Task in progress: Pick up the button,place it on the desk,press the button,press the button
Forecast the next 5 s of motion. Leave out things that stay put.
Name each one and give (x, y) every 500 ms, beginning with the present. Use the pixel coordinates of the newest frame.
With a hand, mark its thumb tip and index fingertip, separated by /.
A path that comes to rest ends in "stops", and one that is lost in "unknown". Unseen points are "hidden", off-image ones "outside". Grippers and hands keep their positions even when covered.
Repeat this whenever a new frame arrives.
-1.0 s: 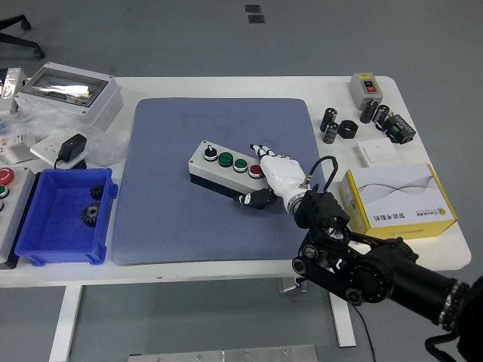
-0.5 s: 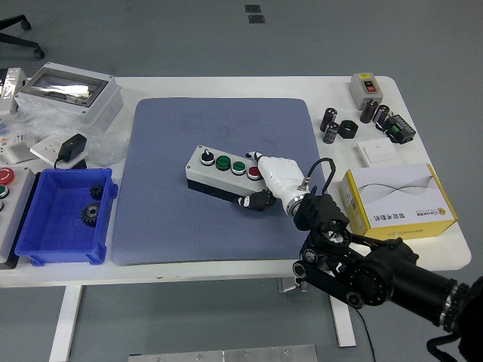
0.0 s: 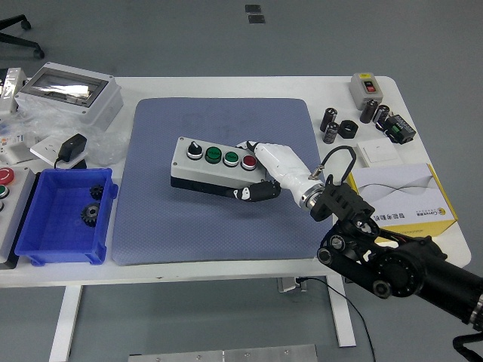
grey push-button control box: (217, 167) (211, 198) (219, 202) (222, 203) (225, 204) (226, 204) (226, 202) (228, 199) stops
white and black robot hand: (227, 193)/(236, 148) (224, 219)/(220, 172) (230, 223)/(228, 178) (234, 224)/(232, 179) (237, 224)/(232, 179) (239, 225)/(233, 180) (240, 223)/(232, 176) (242, 220)/(234, 168) (258, 216)/(249, 160) (282, 205)/(273, 149) (282, 189)/(263, 152)

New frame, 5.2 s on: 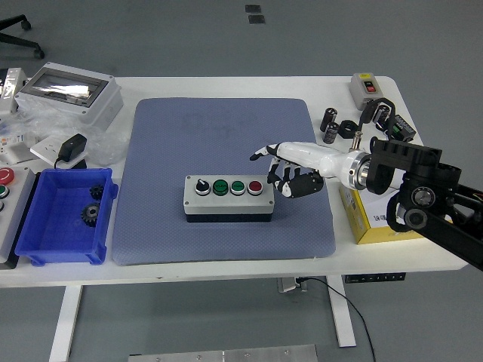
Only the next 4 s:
white and black robot hand: (275, 183)/(251, 158) (270, 189)/(253, 182) (267, 191)/(250, 183) (275, 156)/(258, 144) (324, 121)/(320, 95) (366, 120)/(371, 96) (375, 112)/(379, 93) (374, 109)/(378, 91) (381, 101)/(385, 87)

